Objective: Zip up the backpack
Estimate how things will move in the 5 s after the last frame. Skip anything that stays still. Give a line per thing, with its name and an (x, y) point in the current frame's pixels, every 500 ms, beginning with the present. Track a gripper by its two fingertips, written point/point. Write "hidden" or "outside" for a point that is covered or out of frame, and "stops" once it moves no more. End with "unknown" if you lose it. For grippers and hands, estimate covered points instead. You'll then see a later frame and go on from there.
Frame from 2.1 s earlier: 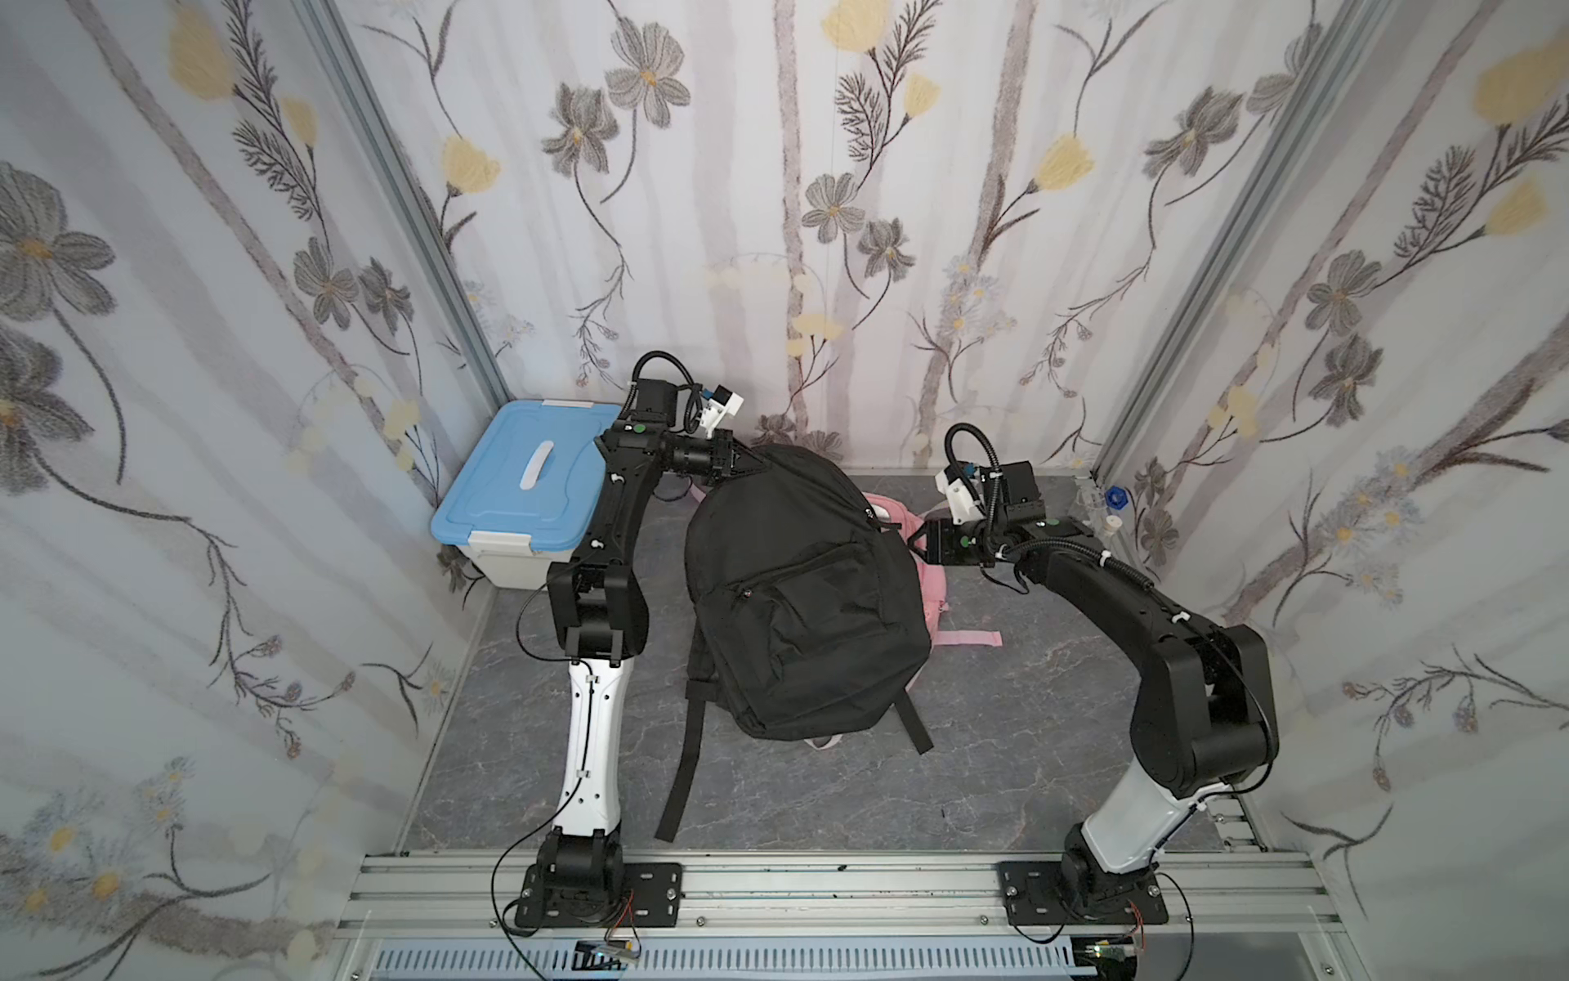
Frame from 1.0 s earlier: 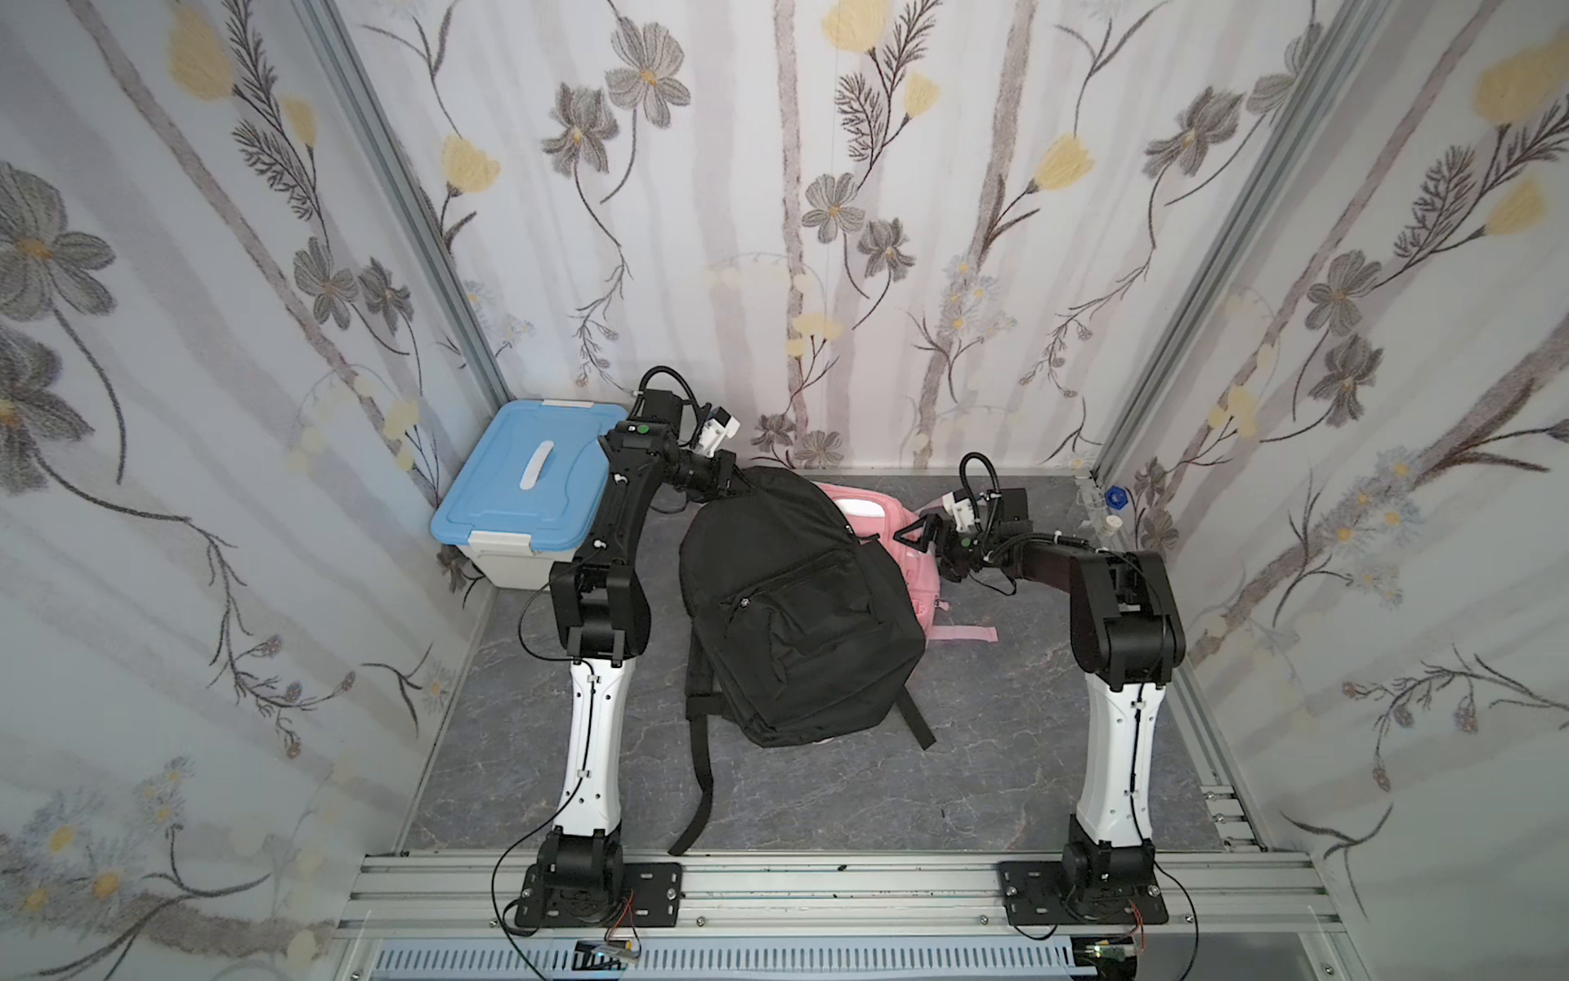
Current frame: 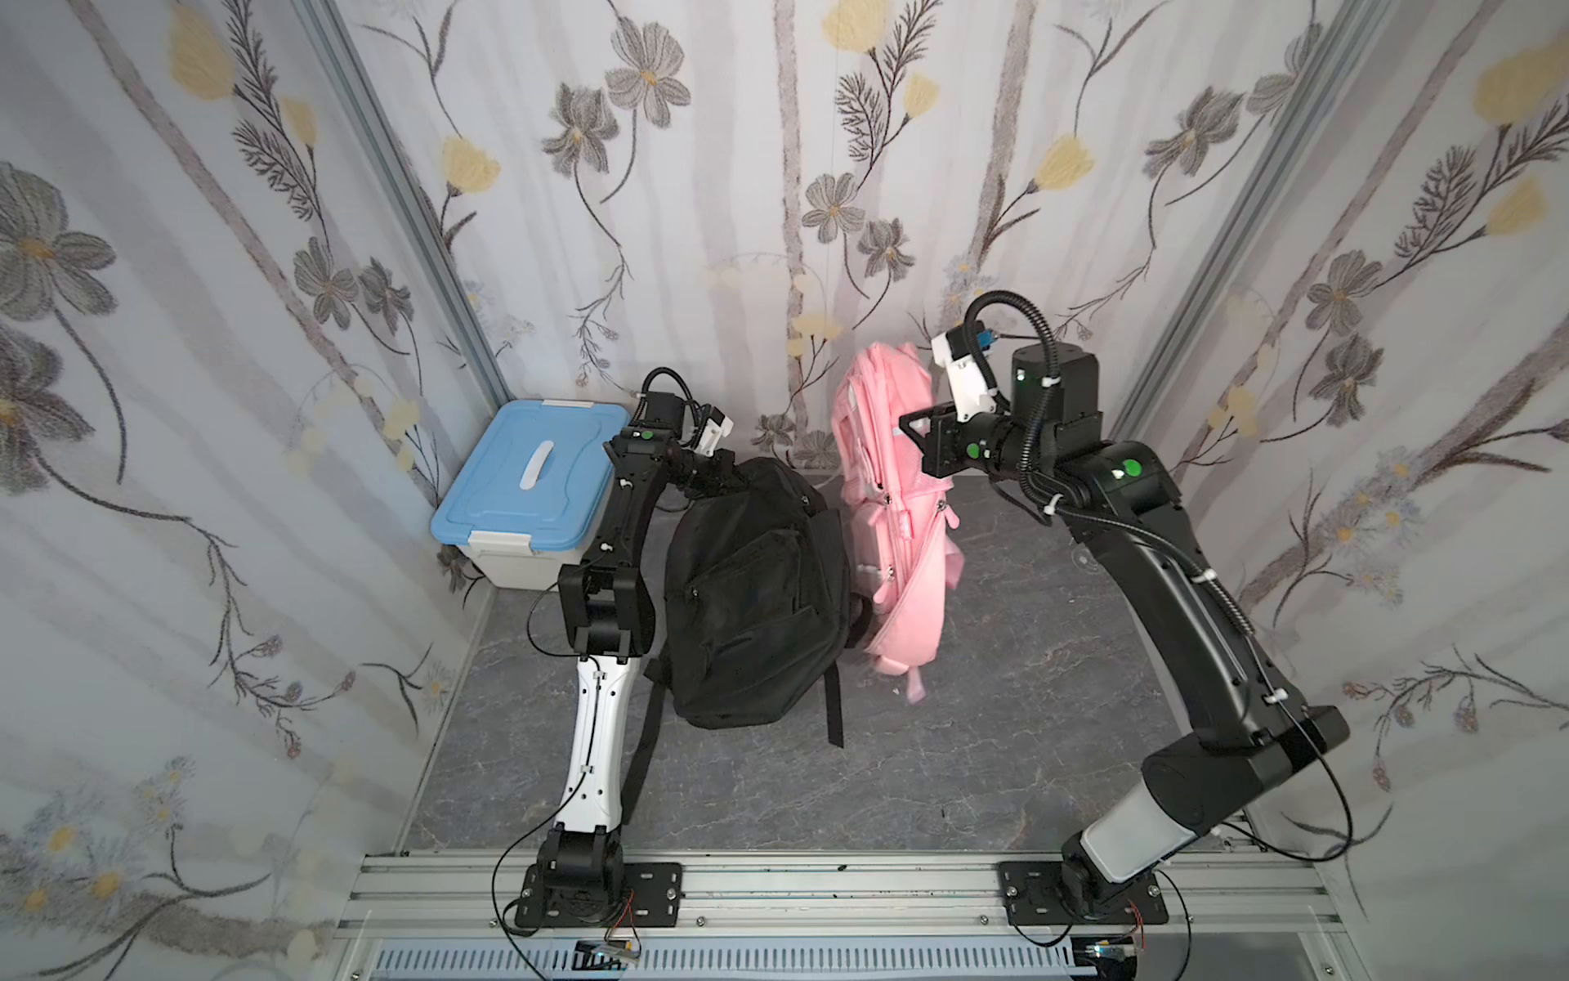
pink backpack: (897, 508) (901, 497) (837, 561) (832, 600) (843, 606) (843, 606) (846, 604) (854, 597) stops
black backpack: (755, 594) (786, 604) (774, 609) (775, 612) (780, 613) (781, 613) (783, 613) (789, 612) stops
robot's left gripper: (752, 484)/(752, 484) (748, 494)/(759, 490) (711, 463)/(748, 446) (683, 462)/(729, 448) (691, 503)/(736, 476) (718, 615)/(756, 583) (748, 642)/(768, 620) (772, 628)/(773, 626) (777, 631)/(788, 614) (761, 613)/(782, 592) (776, 609)/(795, 587)
robot's right gripper: (902, 421)/(905, 420) (920, 406)/(924, 405) (897, 473)/(899, 474) (915, 543)/(918, 544) (932, 503)/(977, 506) (829, 488)/(870, 476) (797, 522)/(833, 506) (782, 554)/(811, 541) (782, 558)/(811, 546) (823, 547)/(856, 535) (869, 565)/(894, 559)

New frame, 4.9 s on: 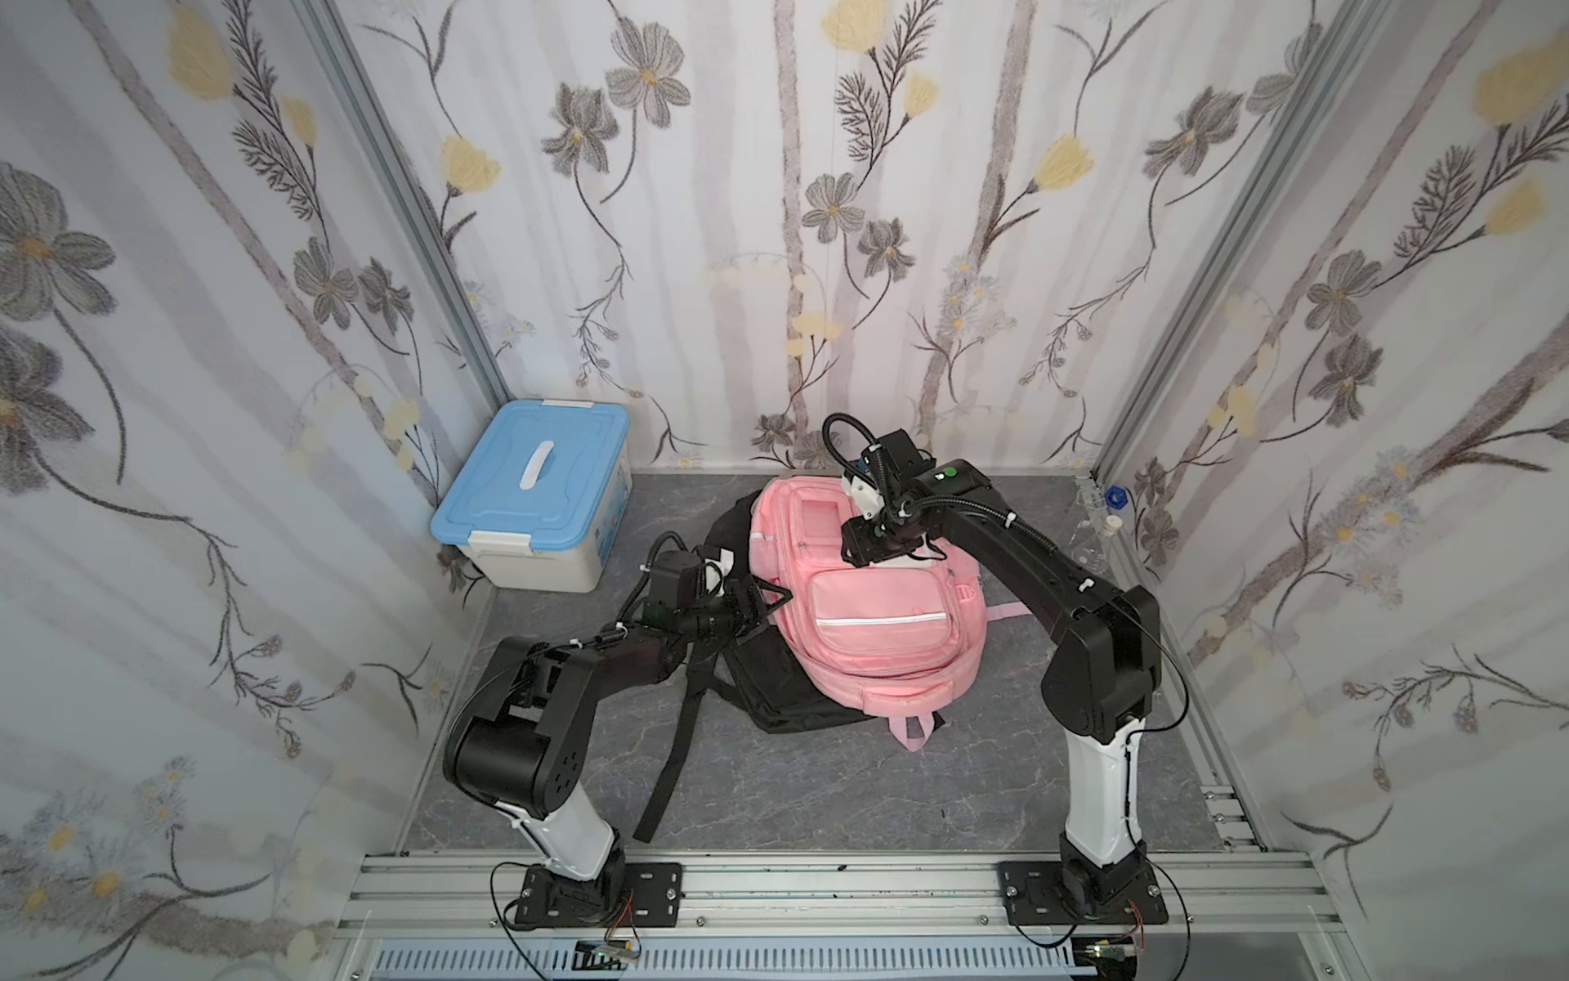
robot's left gripper: (770, 617)/(790, 595) (786, 612)/(805, 590) (809, 605)/(812, 600) stops
robot's right gripper: (846, 556)/(873, 548) (918, 590)/(940, 586) (904, 596)/(925, 594) (850, 538)/(883, 528) (914, 529)/(955, 514) (793, 540)/(814, 536) (788, 555)/(808, 550) (790, 554)/(806, 550) (798, 553)/(800, 552) (811, 546)/(813, 546) (836, 543)/(837, 543)

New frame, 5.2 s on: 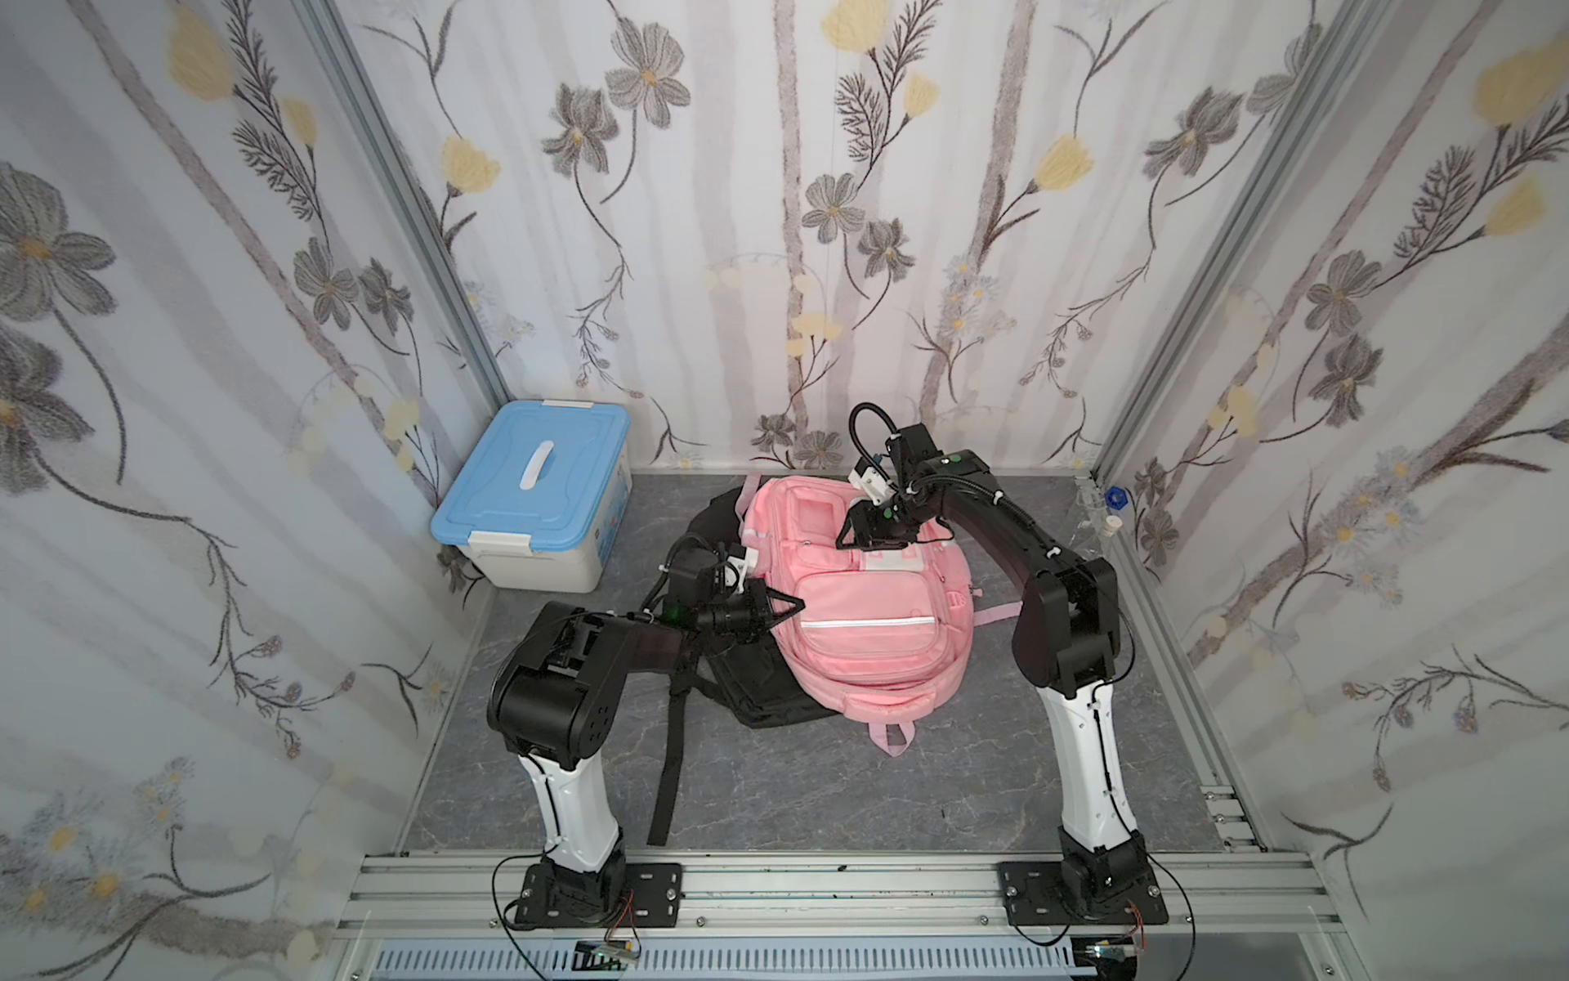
robot's right gripper: (836, 546)/(858, 546) (800, 549)/(827, 535) (786, 539)/(808, 526) (785, 540)/(794, 534) (793, 528)/(798, 526) (804, 528)/(806, 527) (813, 523)/(815, 523) (799, 519)/(799, 520) (822, 531)/(822, 531) (861, 547)/(860, 548) (863, 552)/(862, 552)

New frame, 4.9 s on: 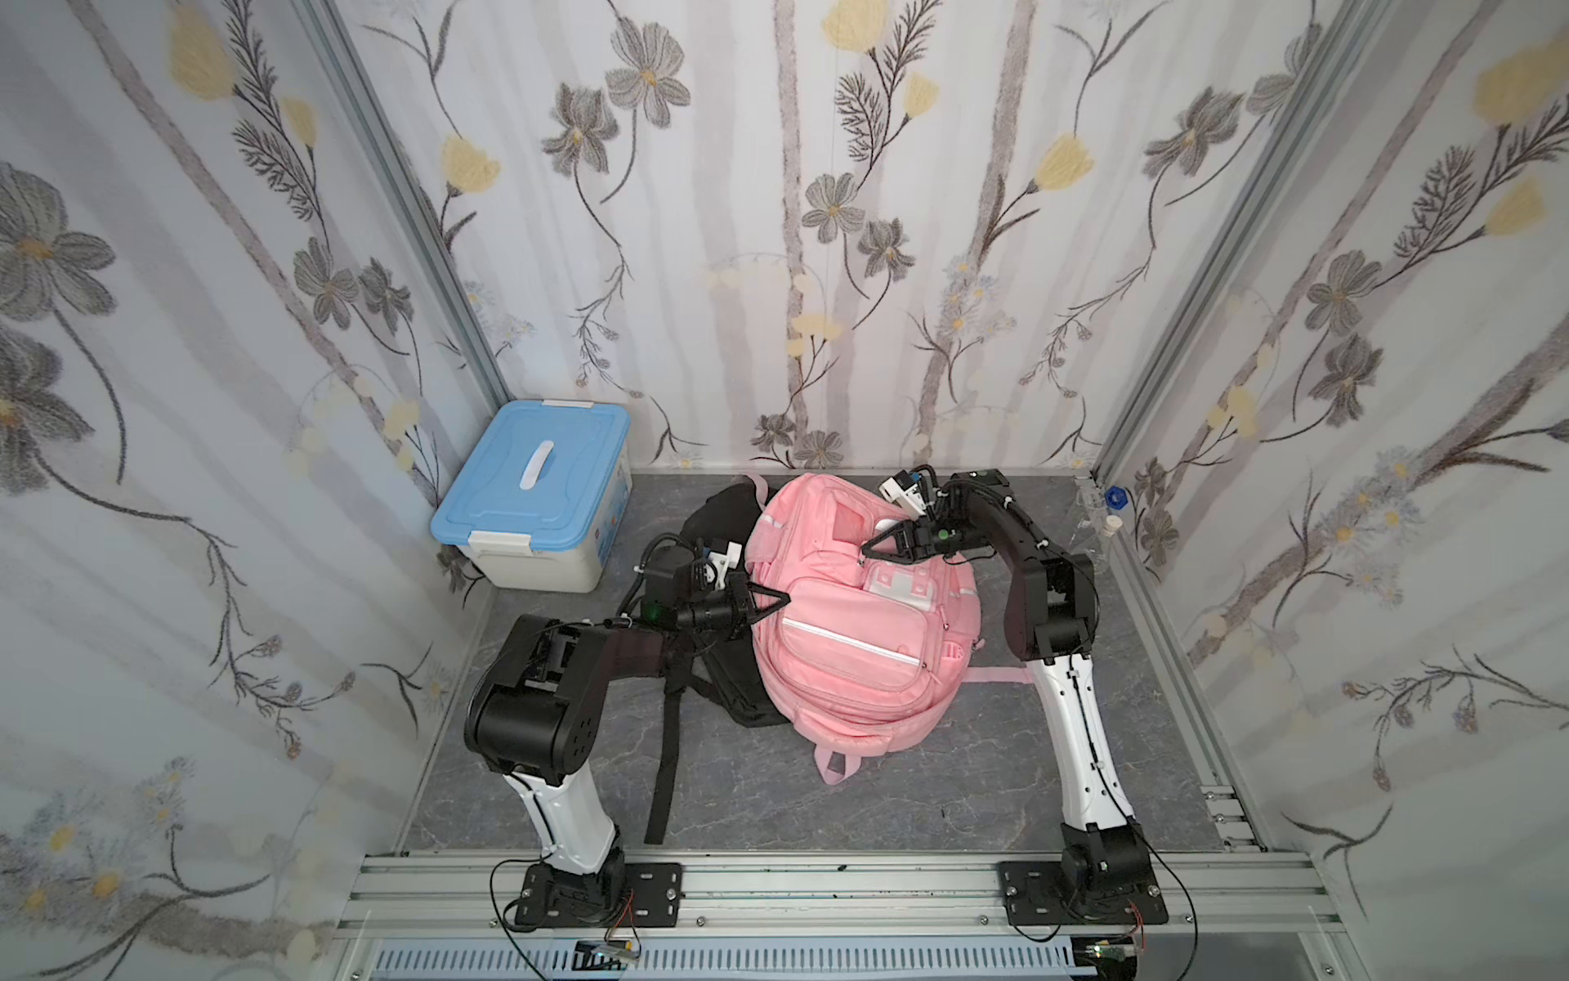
pink backpack: (860, 611) (846, 601) (843, 596) (845, 596) (846, 596) (842, 596) stops
robot's left gripper: (784, 597)/(785, 595) (772, 592)/(773, 590) (771, 589)/(773, 587) (775, 589)/(776, 587) (775, 589)/(776, 587) (773, 588)/(774, 585) (766, 588)/(768, 586) (763, 590)/(765, 588) (758, 590)/(760, 587) (737, 592)/(775, 562) (738, 662)/(771, 626)
robot's right gripper: (866, 550)/(865, 550) (832, 555)/(850, 557) (837, 557)/(862, 548) (830, 546)/(847, 538) (824, 552)/(836, 547) (831, 549)/(833, 548) (839, 553)/(840, 553) (842, 563)/(843, 562) (923, 513)/(974, 503) (938, 585)/(981, 589) (930, 566)/(966, 581)

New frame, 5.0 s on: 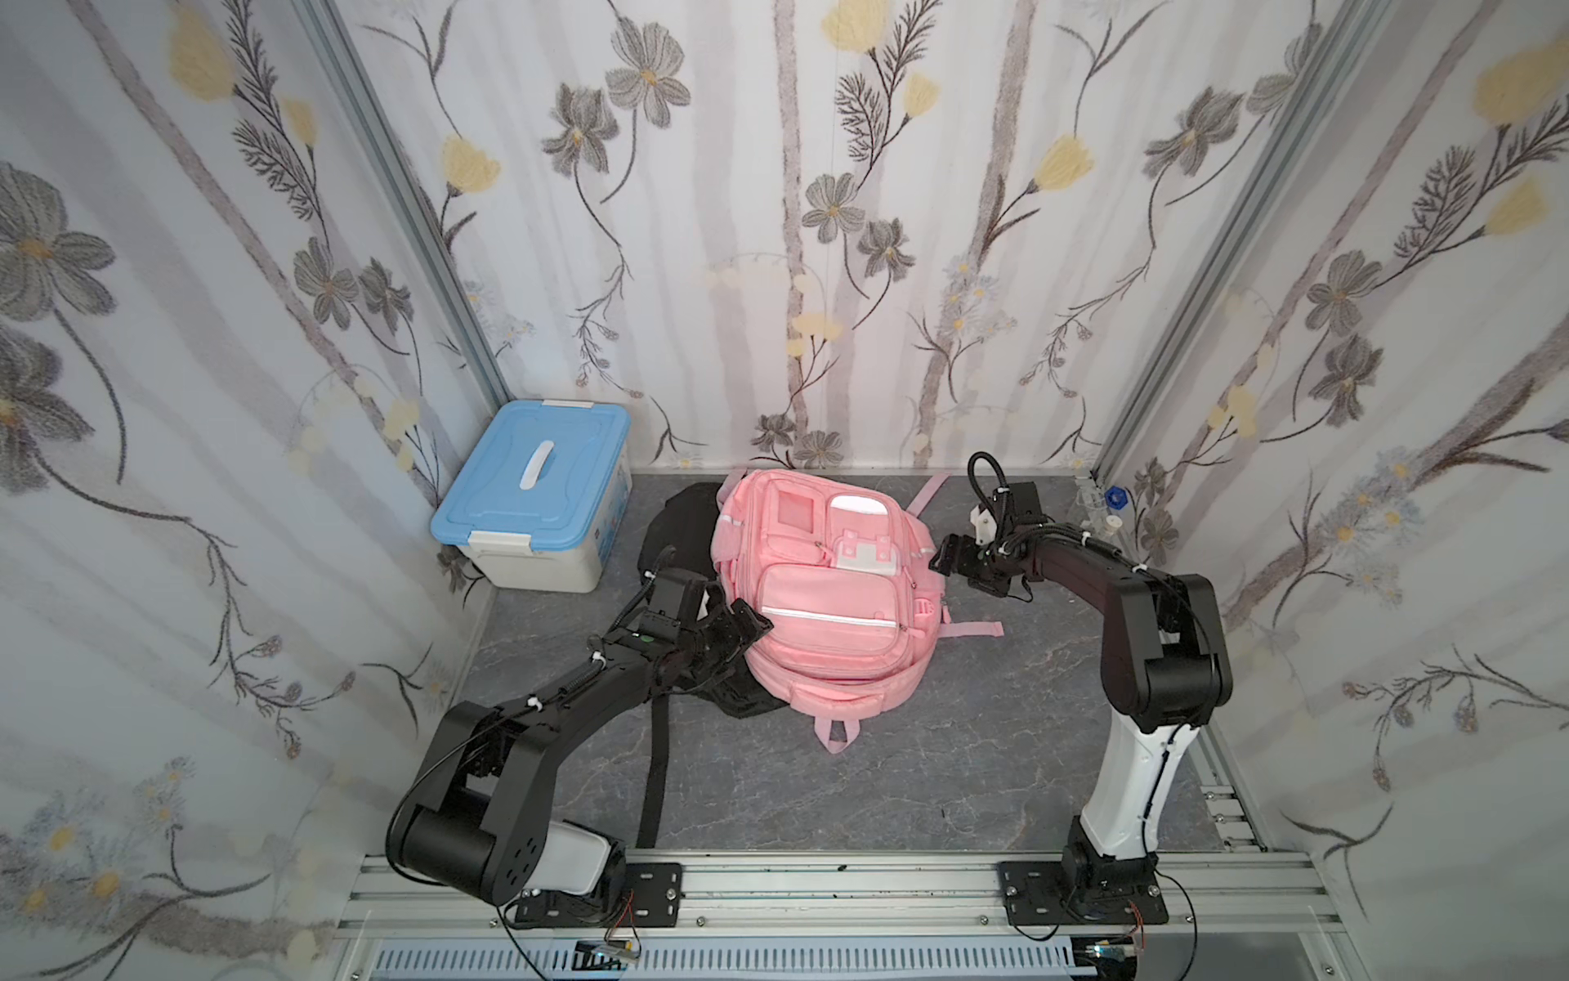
pink backpack: (831, 591) (834, 583) (838, 571) (828, 595) (832, 598) (836, 596) (832, 590) (826, 583) (824, 581) (832, 571) (840, 554)
black backpack: (748, 601) (747, 598) (745, 594) (730, 622) (724, 625) (723, 625) (723, 625) (725, 625) (722, 625) (727, 619) (733, 611)
robot's left gripper: (738, 662)/(771, 626) (761, 621)/(763, 618) (741, 561)/(761, 537) (716, 626)/(760, 589) (702, 705)/(745, 661) (740, 652)/(768, 614) (745, 646)/(775, 602) (745, 669)/(774, 622) (726, 698)/(759, 649) (751, 658)/(768, 624) (768, 599)/(770, 595)
robot's right gripper: (930, 566)/(966, 581) (916, 556)/(917, 556) (927, 563)/(929, 564) (921, 575)/(923, 576) (937, 585)/(939, 586) (934, 584)/(935, 585) (924, 571)/(924, 573) (923, 552)/(923, 554) (921, 551)/(921, 553) (923, 556)/(923, 557) (931, 515)/(950, 542)

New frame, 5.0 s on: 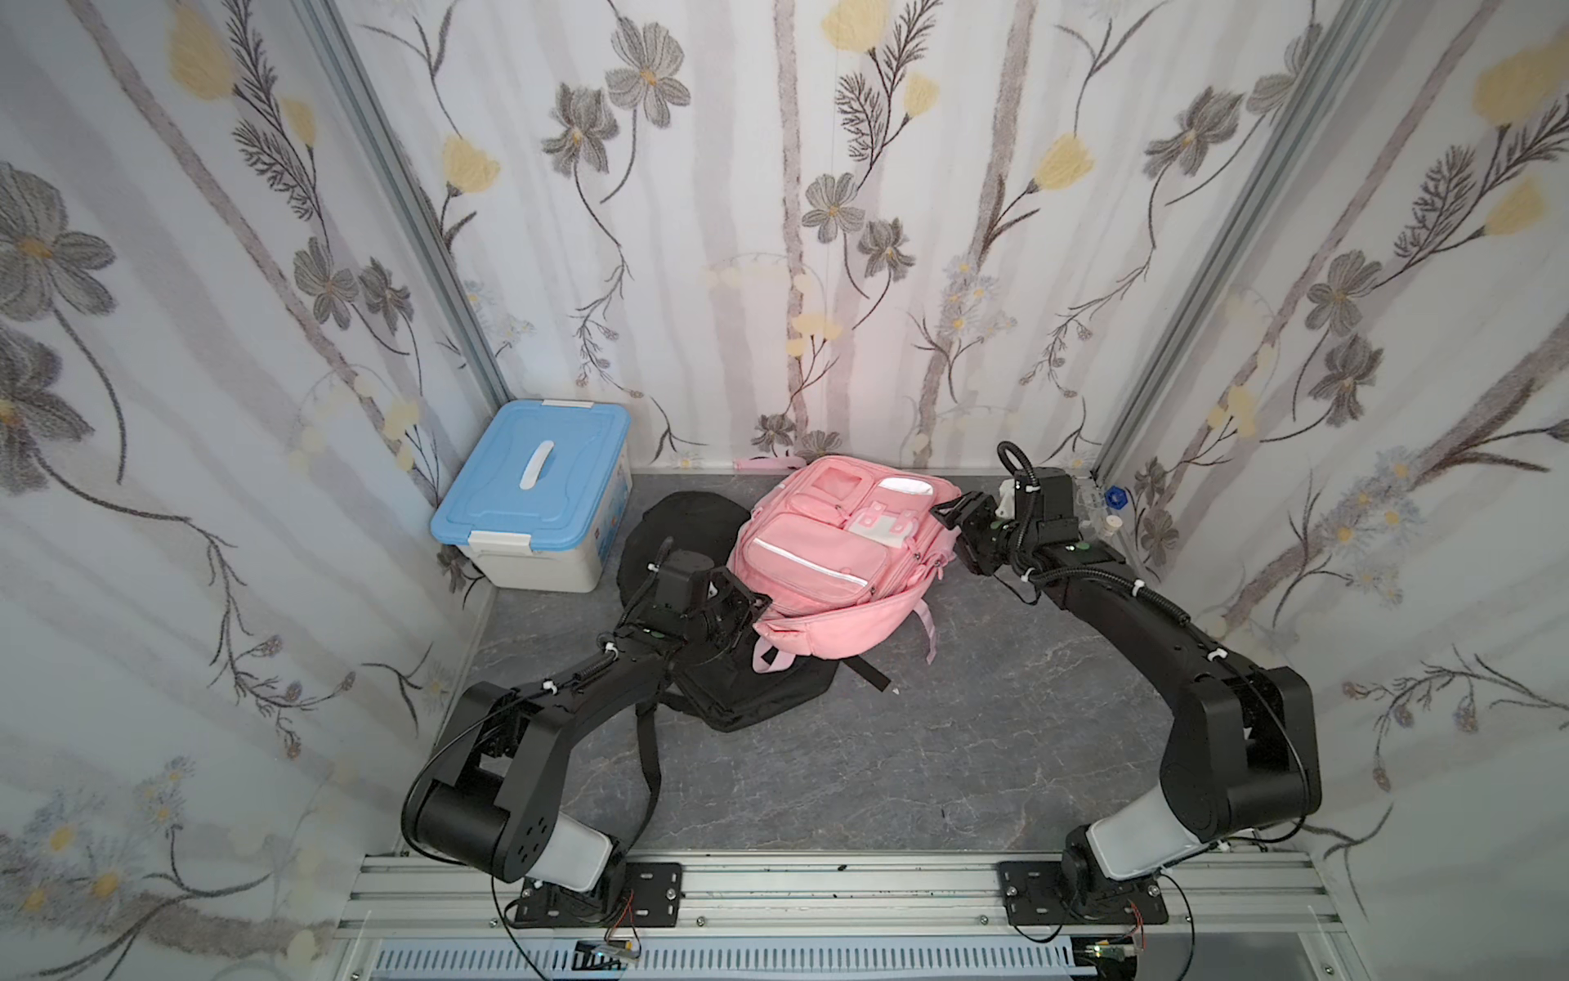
robot's left gripper: (768, 602)/(770, 599) (751, 575)/(752, 572) (753, 558)/(754, 554) (755, 548)/(756, 545) (756, 545)/(757, 541) (754, 550)/(755, 546) (756, 561)/(758, 558) (759, 570)/(762, 567) (759, 578)/(761, 576) stops
robot's right gripper: (931, 511)/(946, 539) (959, 572)/(975, 581) (932, 604)/(946, 612) (920, 594)/(931, 603) (914, 581)/(919, 588) (921, 578)/(922, 580) (917, 598)/(919, 599) (888, 610)/(890, 610) (874, 611)/(876, 610) (841, 612)/(843, 612) (808, 612)/(811, 611)

